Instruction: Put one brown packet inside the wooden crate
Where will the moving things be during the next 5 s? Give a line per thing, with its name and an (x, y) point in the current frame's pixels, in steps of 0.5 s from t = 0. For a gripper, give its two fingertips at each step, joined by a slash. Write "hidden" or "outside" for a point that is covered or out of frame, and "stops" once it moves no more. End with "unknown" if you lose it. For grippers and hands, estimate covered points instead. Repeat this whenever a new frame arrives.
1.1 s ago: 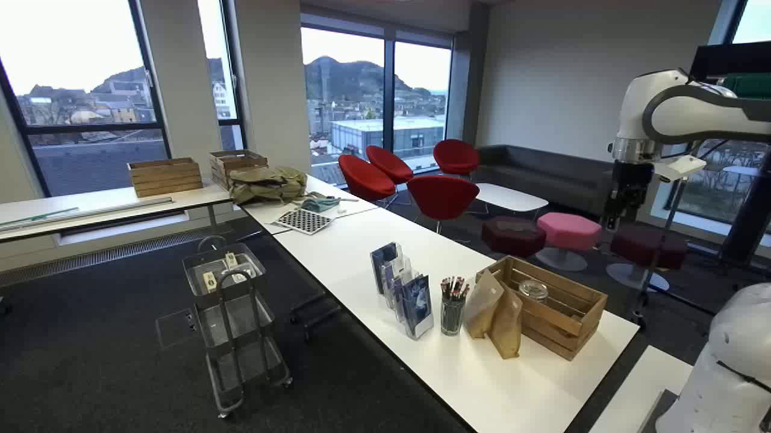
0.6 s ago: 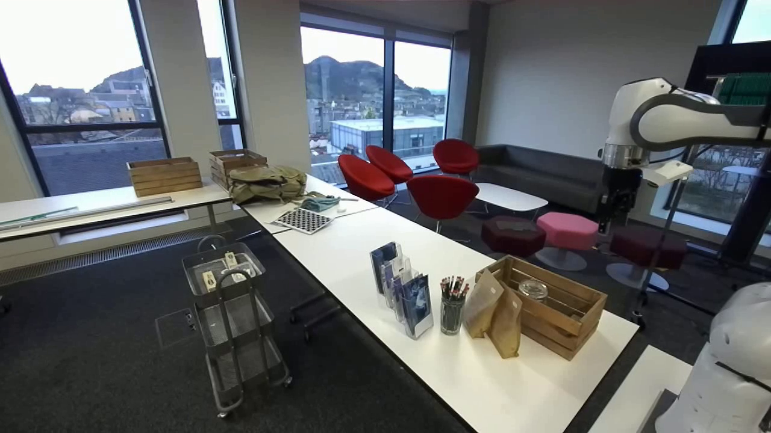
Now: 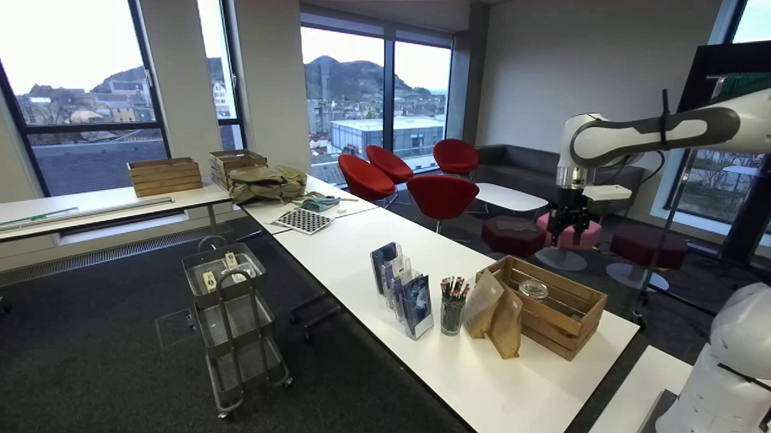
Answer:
brown paper packet: (506, 324) (506, 324) (506, 324) (506, 324) (506, 324) (506, 324) (506, 323) (507, 322) (508, 319) (513, 303) (526, 276)
gripper: (576, 245)/(555, 248) (561, 250)/(537, 249) (558, 255)/(534, 253) (540, 283)/(514, 282) (538, 294)/(512, 293) (536, 294)/(511, 293) (532, 298)/(513, 297) (524, 300)/(521, 300) (522, 299)/(522, 299) (520, 274)/(520, 274) (534, 240)/(534, 240)

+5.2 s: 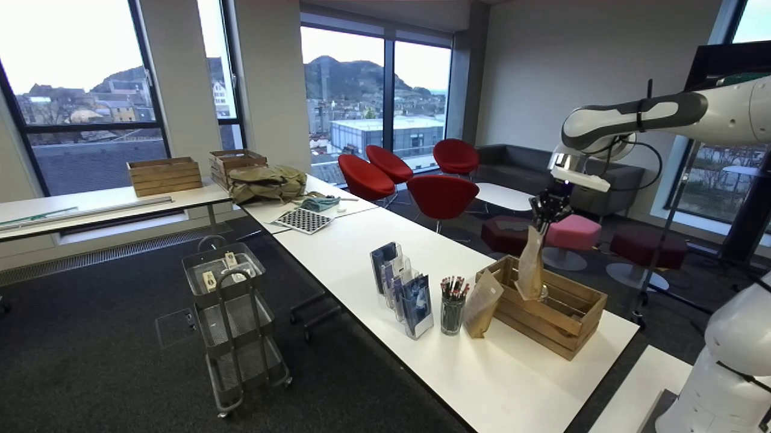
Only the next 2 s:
brown paper packet: (531, 266) (536, 267) (567, 283) (564, 301) (561, 319)
gripper: (540, 235)/(540, 235) (548, 235)/(548, 235) (574, 248)/(574, 248) (575, 258)/(574, 258) (567, 275)/(548, 268)

